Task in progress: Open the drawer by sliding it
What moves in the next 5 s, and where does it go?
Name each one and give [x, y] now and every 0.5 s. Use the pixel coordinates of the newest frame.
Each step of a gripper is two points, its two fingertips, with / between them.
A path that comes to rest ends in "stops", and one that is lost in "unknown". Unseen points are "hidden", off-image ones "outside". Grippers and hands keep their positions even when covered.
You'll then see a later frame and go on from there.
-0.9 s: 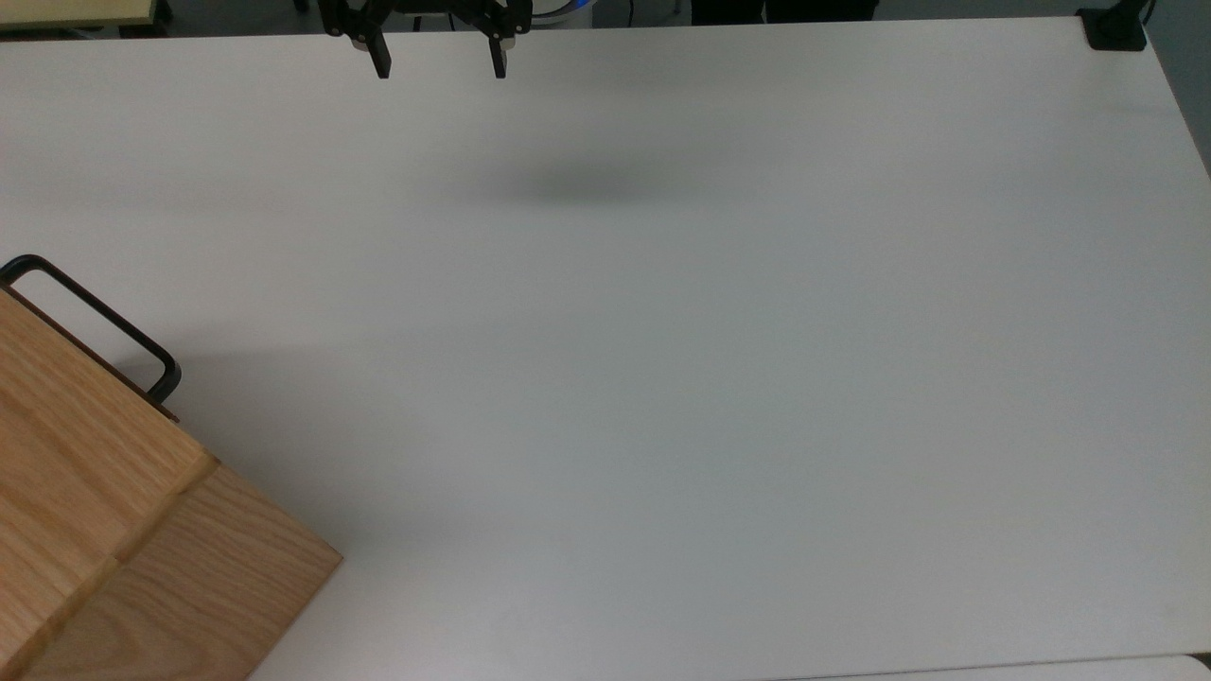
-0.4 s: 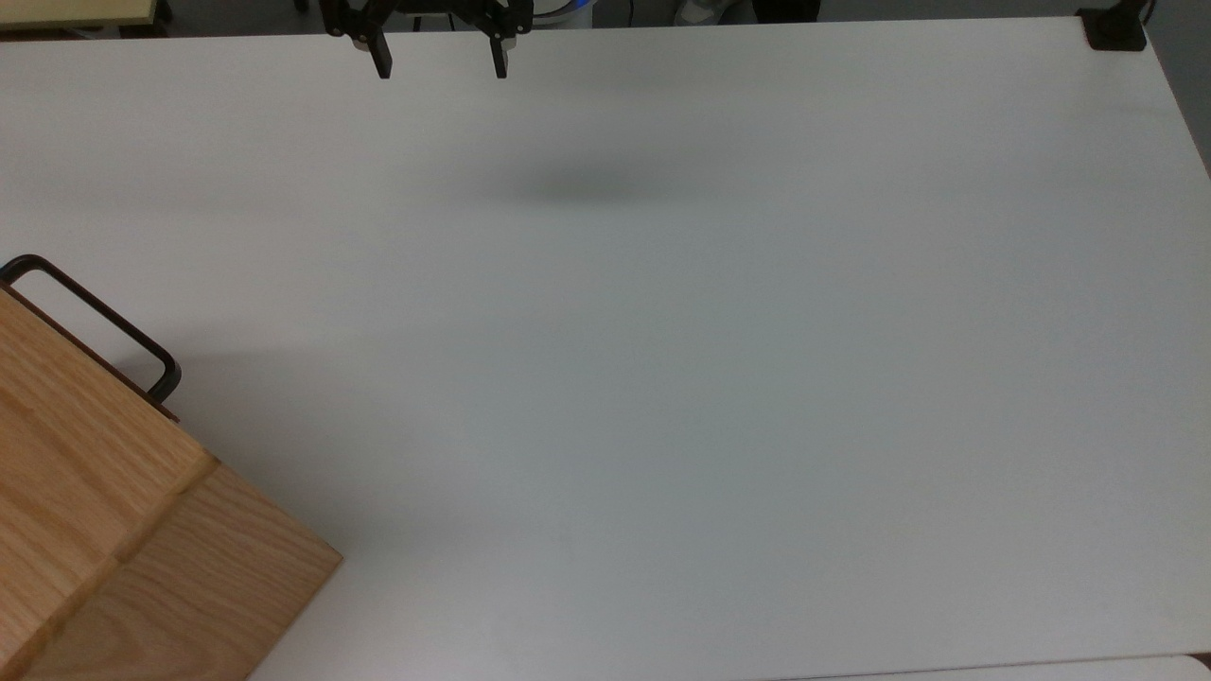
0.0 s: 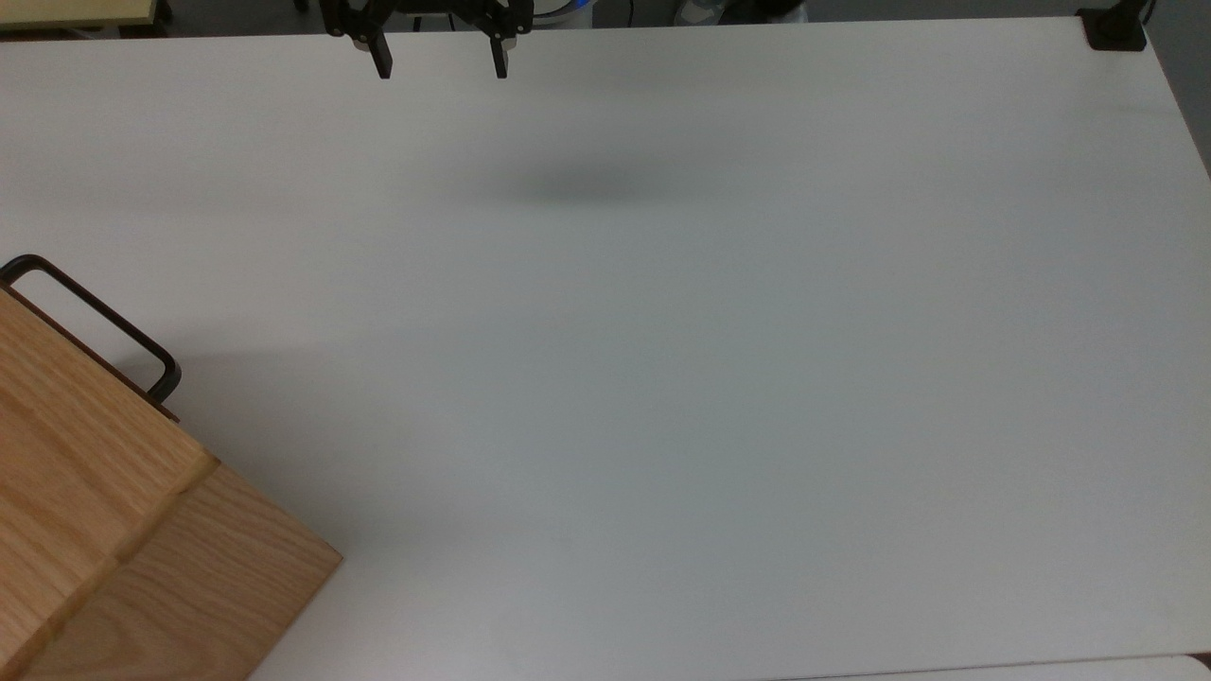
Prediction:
gripper: [392, 76]/[498, 76] [395, 74]/[500, 75] [363, 50]/[470, 58] [342, 12]/[450, 15] [334, 15]/[419, 50] [299, 73]/[283, 137] [217, 219]/[165, 263] [149, 262]/[102, 293] [120, 280]/[74, 310] [112, 301]/[82, 322] [105, 305]/[89, 316]

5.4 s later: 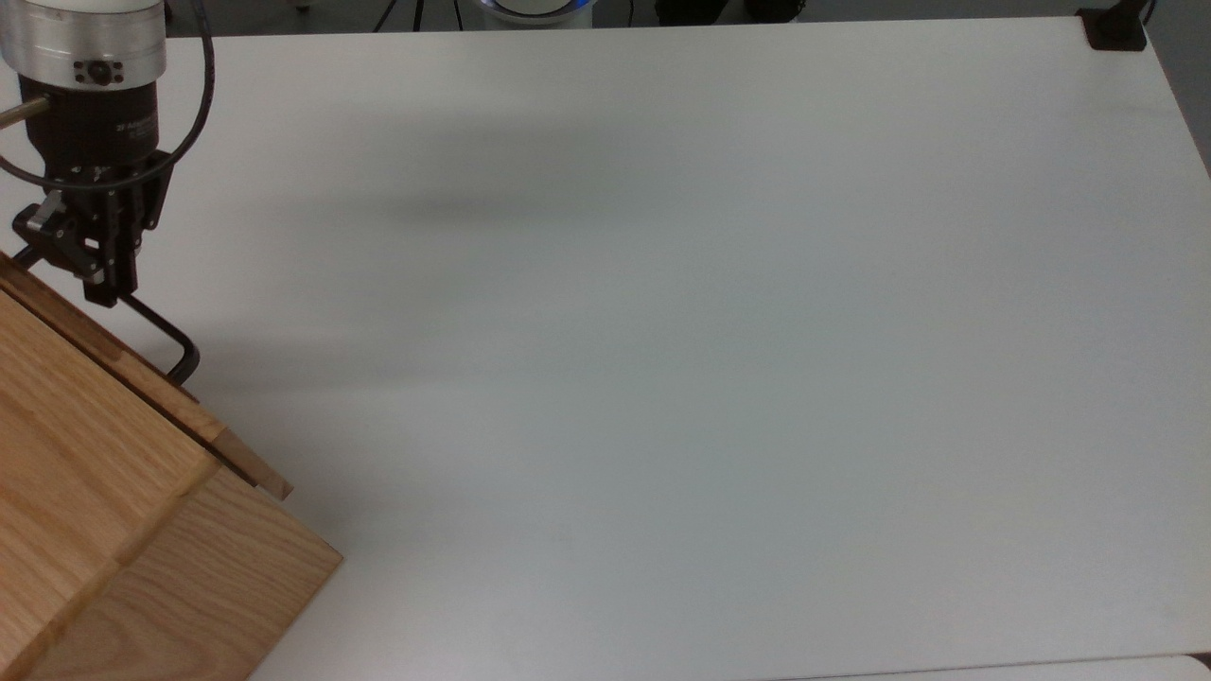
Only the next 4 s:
wooden drawer with black handle: [45, 441] [83, 398] [144, 344] [175, 322] [204, 317] [216, 319] stops
wooden cabinet: [110, 533] [110, 533] [114, 540] [119, 541] [133, 540] [140, 539] stops
gripper: [121, 291]/[106, 303] [165, 253]/[152, 266] [239, 211]/[230, 226] [267, 196]/[260, 211] [293, 187]/[287, 203] [340, 174]/[342, 221] [338, 148]/[344, 229] [353, 113]/[372, 193] [365, 24]/[454, 70]

